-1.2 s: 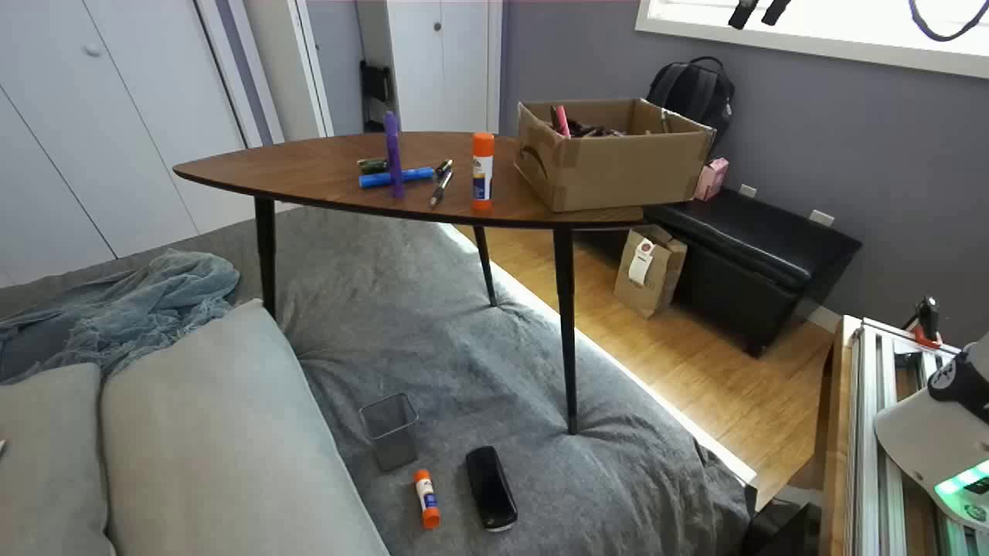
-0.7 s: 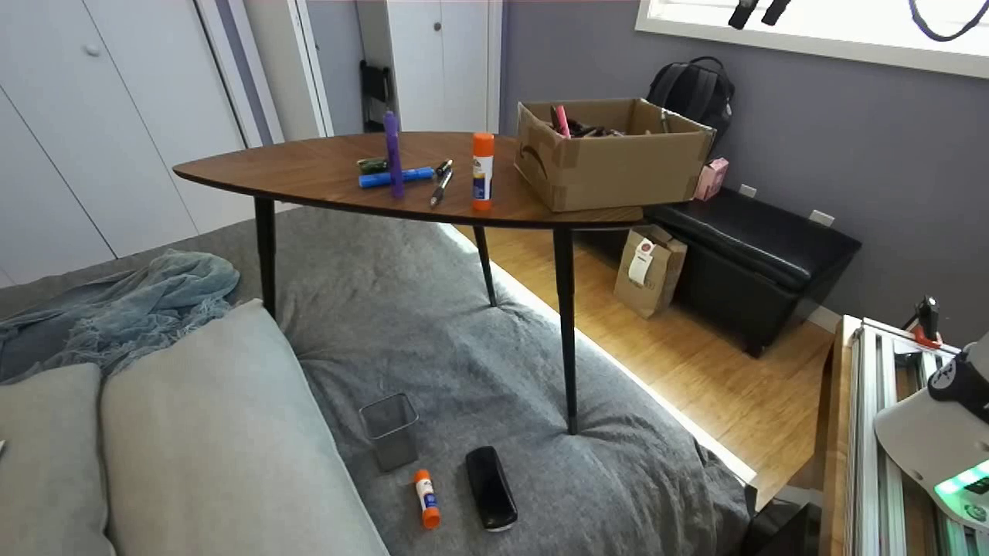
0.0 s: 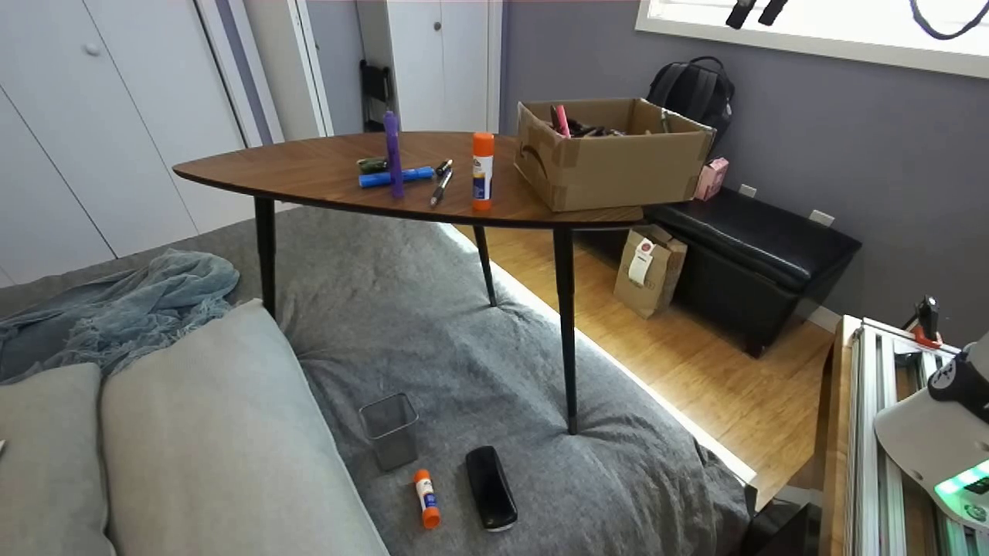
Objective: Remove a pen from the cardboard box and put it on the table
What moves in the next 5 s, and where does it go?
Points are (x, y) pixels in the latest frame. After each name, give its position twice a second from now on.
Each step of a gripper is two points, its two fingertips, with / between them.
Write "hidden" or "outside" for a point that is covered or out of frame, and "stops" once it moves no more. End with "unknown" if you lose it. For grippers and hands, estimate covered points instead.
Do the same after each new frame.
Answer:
slim silver pen: (564, 148) (564, 148) (564, 148) (564, 148) (564, 148) (564, 148) (568, 147) (564, 104) (556, 41) (527, 44) (505, 65)
gripper: (762, 23)/(732, 26) (695, 38)/(678, 33) (639, 62)/(629, 41) (601, 98)/(592, 74) (566, 117)/(554, 96) (551, 127)/(545, 119) (553, 120)/(551, 117) (550, 76)/(548, 73) outside (521, 4)/outside (501, 47)/(497, 43)

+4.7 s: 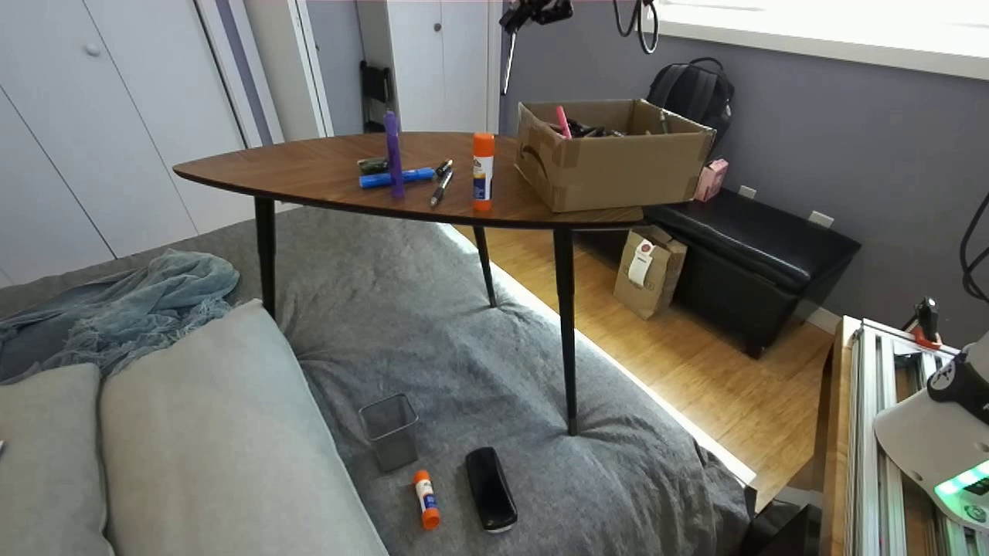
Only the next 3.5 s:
slim silver pen: (510, 59) (500, 71) (487, 90) (479, 126) (484, 144) (469, 157) stops
gripper: (508, 32)/(505, 27) (500, 45)/(496, 41) (493, 66)/(489, 62) (488, 107)/(483, 105) (495, 132)/(491, 130) (498, 139)/(480, 133) (523, 96)/(480, 86) (587, 30)/(545, 20)

